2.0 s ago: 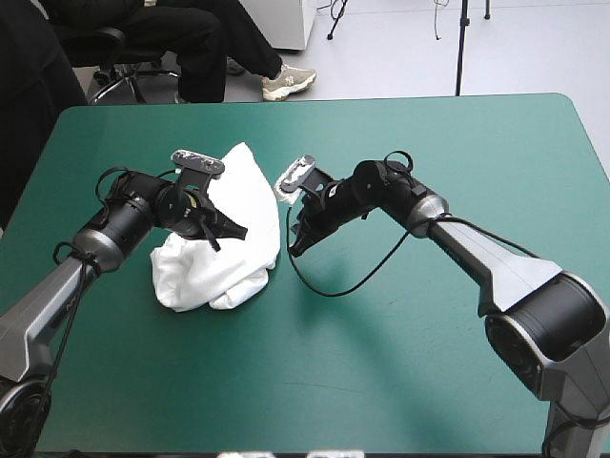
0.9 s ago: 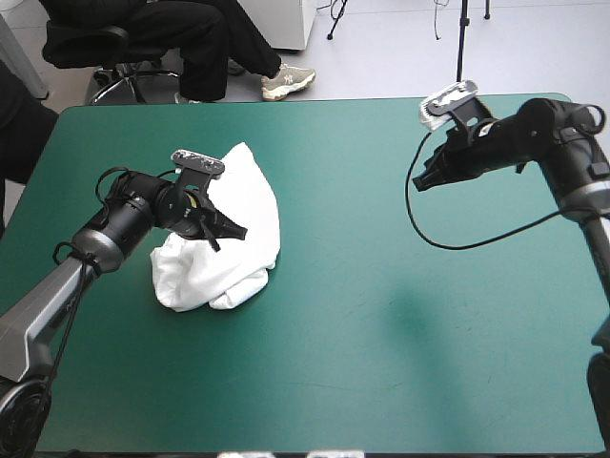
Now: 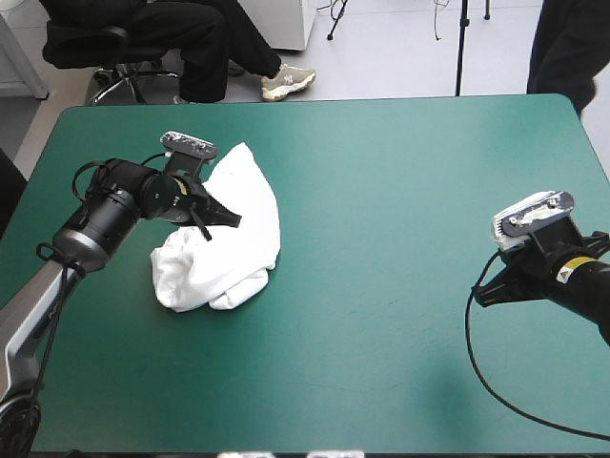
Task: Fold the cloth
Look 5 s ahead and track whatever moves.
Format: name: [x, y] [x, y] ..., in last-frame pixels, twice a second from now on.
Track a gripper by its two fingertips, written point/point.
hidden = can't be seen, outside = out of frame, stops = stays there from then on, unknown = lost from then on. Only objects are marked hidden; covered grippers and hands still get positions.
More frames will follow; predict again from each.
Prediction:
white T-shirt: [225, 239] [225, 239] [227, 239] [272, 250] [291, 259] [310, 268] [329, 278] stops
left gripper: [197, 211]/[214, 223] [211, 230]/[232, 240] [224, 243]/[230, 245] [274, 249]/[278, 252] [288, 251]/[300, 257] [302, 253]/[321, 262] [316, 255]/[342, 267] [250, 215]/[278, 228] [238, 226]/[263, 242] [259, 255]/[283, 274] [275, 267]/[290, 278]
right gripper: [518, 282]/[504, 259] [519, 284]/[506, 260] [520, 285]/[506, 261] [521, 287]/[508, 262] [521, 288]/[508, 263] [521, 288]/[508, 264] [521, 289]/[508, 264] [521, 289]/[507, 264] [519, 291]/[506, 266] [515, 295]/[502, 270] [510, 300]/[496, 274]

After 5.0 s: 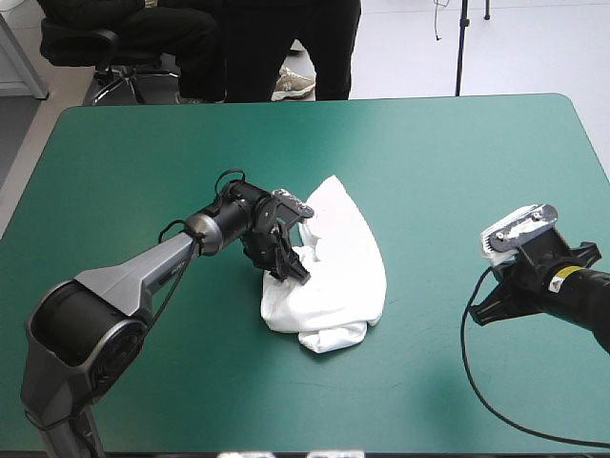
white T-shirt: [330, 278] [330, 278] [330, 278] [330, 278] [324, 272] [314, 262] [313, 218] [289, 191] [277, 223] [315, 296] [319, 289]
left gripper: [275, 267]/[290, 278] [286, 273]/[290, 276] [286, 273]/[290, 276] [286, 273]/[290, 276] [274, 262]/[278, 265] [252, 242]/[256, 245] [206, 187]/[210, 191] [142, 140]/[146, 145] [123, 156]/[125, 164] [169, 233]/[170, 240] [208, 240]/[211, 243]
right gripper: [510, 300]/[496, 274] [449, 293]/[434, 265] [406, 273]/[390, 250] [383, 265]/[375, 253] [381, 251]/[377, 246] [383, 227]/[379, 222] [394, 165]/[391, 159] [424, 126]/[421, 119] [444, 156]/[442, 147] [437, 231]/[435, 222] [400, 219]/[397, 215]

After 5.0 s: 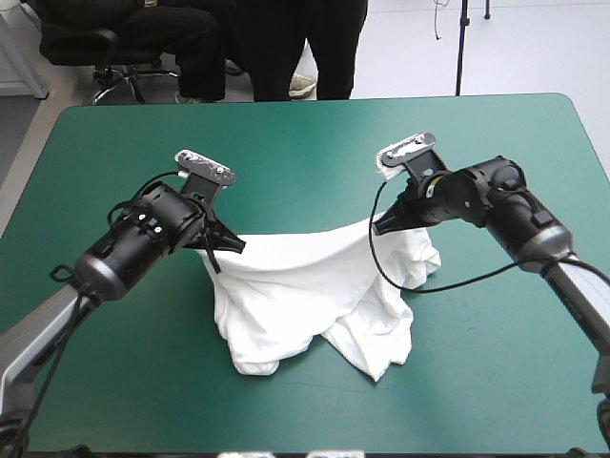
white T-shirt: [319, 291] [317, 263] [316, 264] [316, 264] [316, 264] [316, 264] [316, 264] [316, 264] [316, 264] [317, 264] [320, 257]
left gripper: [208, 241]/[212, 245] [205, 213]/[210, 217] [190, 206]/[208, 211] [172, 219]/[195, 224] [180, 262]/[203, 271] [201, 275]/[223, 289] [217, 285]/[232, 296] [227, 291]/[231, 295] [227, 291]/[231, 295] [226, 288]/[230, 292] [215, 253]/[219, 257]
right gripper: [400, 221]/[397, 217] [395, 192]/[392, 188] [410, 200]/[395, 177] [448, 229]/[429, 200] [469, 262]/[450, 230] [474, 265]/[455, 233] [465, 254]/[447, 224] [440, 237]/[424, 210] [429, 243]/[416, 221] [427, 244]/[421, 237] [433, 223]/[429, 218]

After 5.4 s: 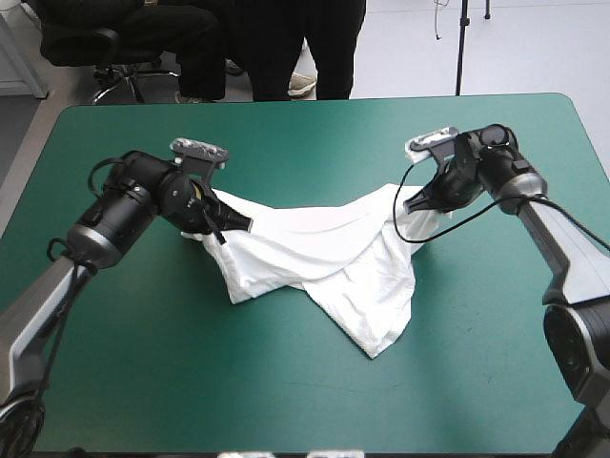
white T-shirt: [322, 252] [277, 181] [261, 204] [282, 296] [307, 309] [322, 302] [322, 291] [323, 281] stops
left gripper: [207, 227]/[212, 231] [72, 99]/[75, 104] [0, 31]/[2, 36] outside [146, 185]/[149, 191] [192, 193]/[197, 197] [199, 182]/[210, 185] [207, 170]/[222, 173] [184, 172]/[204, 173] [150, 199]/[174, 200] [171, 290]/[188, 302]
right gripper: [438, 208]/[435, 204] [519, 99]/[520, 90] [557, 101]/[563, 91] [526, 207]/[533, 198] [475, 237]/[477, 230] [452, 222]/[450, 215] [446, 204]/[440, 191] [440, 187]/[430, 167] [453, 183]/[440, 157] [480, 200]/[464, 166] [503, 278]/[486, 242]

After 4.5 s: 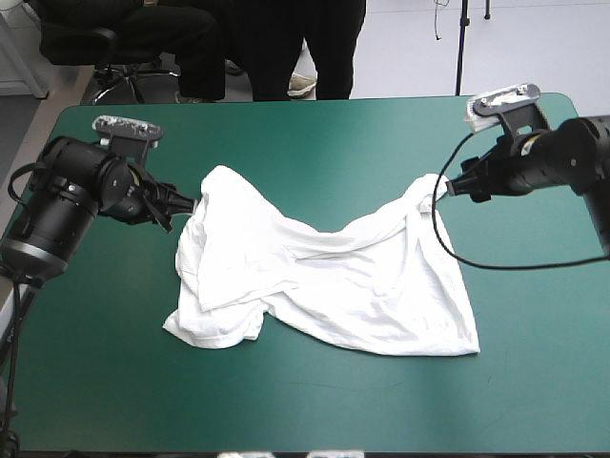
white T-shirt: [323, 277] [323, 277] [323, 277] [323, 277] [323, 277] [322, 277] [322, 236] [319, 189] [298, 201] [278, 273] [296, 288]
left gripper: [150, 198]/[173, 198] [170, 289]/[188, 302] [185, 296]/[197, 310] [189, 300]/[197, 310] [193, 304]/[197, 309] [186, 303]/[190, 306] [156, 190]/[161, 194] [136, 114]/[141, 119] outside outside outside
right gripper: [479, 198]/[463, 165] [503, 278]/[486, 241] [495, 314]/[477, 279] [480, 334]/[466, 304] [465, 353]/[454, 329] [460, 350]/[456, 344] [476, 218]/[475, 211] [527, 87]/[529, 79] [588, 54]/[592, 44] [556, 123]/[560, 113] [497, 155]/[498, 147]

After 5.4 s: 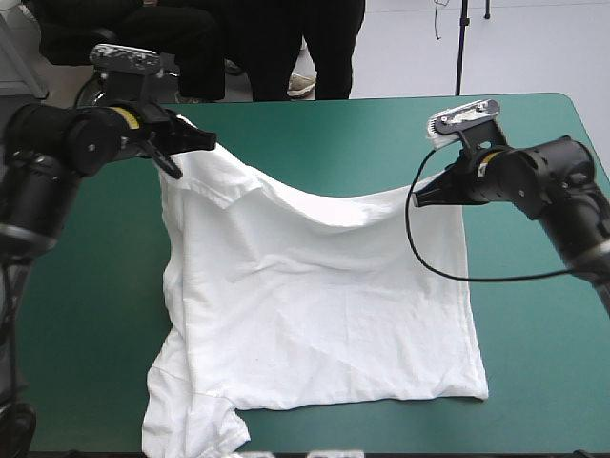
white T-shirt: [311, 301] [313, 301] [315, 303] [315, 303] [315, 303] [315, 303] [315, 303] [315, 303] [307, 301] [277, 289] [232, 270]
left gripper: [173, 121]/[177, 125] [211, 154]/[217, 156] [219, 168]/[233, 170] [187, 169]/[210, 169] [138, 191]/[164, 190] [151, 266]/[174, 271] [171, 293]/[190, 303] [181, 299]/[192, 304] [174, 299]/[179, 302] [142, 271]/[146, 274] [99, 221]/[104, 224]
right gripper: [449, 181]/[447, 176] [440, 188]/[437, 183] [437, 188]/[431, 176] [450, 181]/[437, 155] [488, 184]/[471, 152] [513, 210]/[496, 175] [525, 212]/[508, 177] [528, 211]/[511, 175] [528, 210]/[511, 174] [525, 207]/[508, 171] [520, 203]/[504, 167]

